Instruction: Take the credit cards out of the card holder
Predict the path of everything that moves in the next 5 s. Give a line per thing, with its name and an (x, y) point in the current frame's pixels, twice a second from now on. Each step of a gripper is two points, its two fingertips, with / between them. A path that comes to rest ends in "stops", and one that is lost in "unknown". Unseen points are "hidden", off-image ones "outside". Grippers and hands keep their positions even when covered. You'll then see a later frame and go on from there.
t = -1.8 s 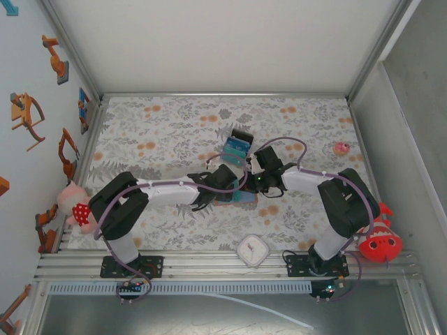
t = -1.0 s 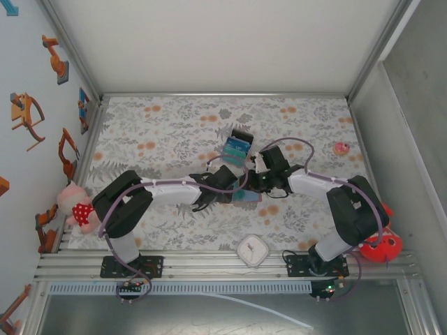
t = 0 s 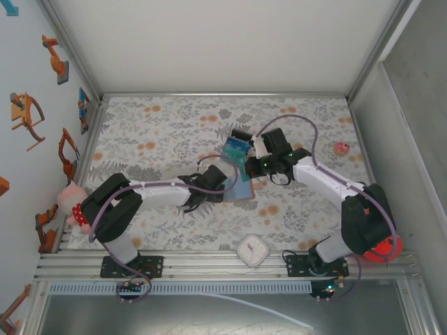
teal credit card: (242, 170) (235, 151) stops
robot's left gripper: (195, 185)/(217, 190) (187, 179)/(211, 183) (175, 179)/(200, 180) (169, 179)/(195, 180) (164, 177)/(190, 177) (146, 183)/(171, 175) (136, 190)/(160, 180) (135, 192)/(159, 181) (135, 192)/(159, 182) (135, 191)/(160, 180) (143, 182)/(168, 174)
robot's right gripper: (246, 169)/(246, 169) (238, 143)/(238, 143) (238, 145)/(238, 145) (238, 152)/(238, 152) (237, 152)/(241, 148) (233, 168)/(241, 163) (217, 195)/(229, 188) (214, 198)/(225, 191) (216, 198)/(226, 191) (222, 194)/(225, 192) (224, 194)/(230, 190)

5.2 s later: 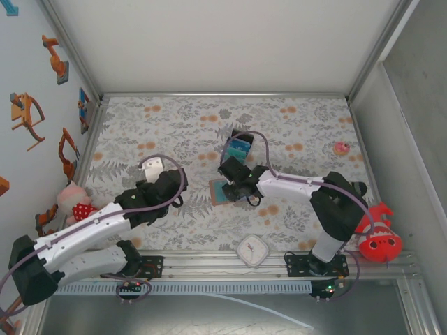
teal credit card: (221, 191) (222, 191) (223, 191) (225, 191) (225, 191) (226, 191) (226, 191) (226, 190) (227, 190) (230, 189) (233, 189)
robot's left gripper: (150, 178)/(177, 171) (176, 176)/(202, 175) (191, 183)/(216, 186) (190, 187)/(214, 190) stops
robot's right gripper: (229, 192)/(235, 189) (244, 189)/(251, 186) (255, 181)/(262, 180) (244, 184)/(248, 184) (231, 185)/(235, 185) (227, 188)/(230, 189) (229, 190)/(231, 190) (226, 189)/(228, 189) (227, 189)/(227, 189) (232, 187)/(232, 187) (238, 185)/(238, 185)

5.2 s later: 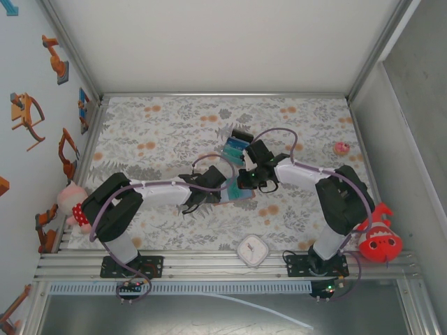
brown card holder with blue sleeves: (233, 188) (235, 188) (235, 188) (235, 188) (235, 188) (225, 187) (223, 188) (225, 190) stops
teal credit card: (234, 188) (235, 187) (235, 186) (235, 186) (235, 186) (240, 173) (239, 163) (234, 153) stops
robot's left gripper: (189, 190)/(213, 192) (194, 182)/(217, 186) (199, 184)/(222, 189) (200, 185)/(223, 190) (201, 186)/(222, 189) (199, 184)/(214, 188) (203, 183)/(209, 186) (209, 185)/(216, 188) (202, 178)/(216, 185) (180, 171)/(202, 178) (149, 171)/(177, 172)
robot's right gripper: (239, 185)/(239, 185) (240, 183)/(240, 183) (239, 184)/(239, 184) (232, 183)/(236, 183) (236, 185)/(236, 185) (241, 176)/(241, 176) (238, 157)/(238, 157) (237, 152)/(237, 152) (238, 149)/(238, 149) (236, 155)/(238, 152) (236, 154)/(241, 149)

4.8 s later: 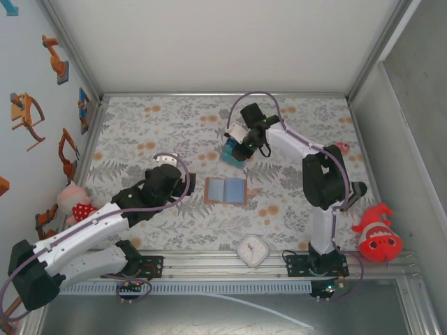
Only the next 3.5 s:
robot's left gripper: (162, 170)/(189, 174) (124, 178)/(153, 174) (103, 188)/(132, 179) (97, 183)/(123, 172) (111, 167)/(136, 161) (122, 163)/(147, 161) (122, 155)/(146, 153) (125, 156)/(148, 155)
robot's right gripper: (235, 156)/(239, 151) (247, 151)/(254, 145) (287, 156)/(308, 152) (304, 158)/(331, 159) (315, 157)/(342, 162) (315, 155)/(341, 161) (313, 158)/(337, 164) (302, 154)/(324, 156)

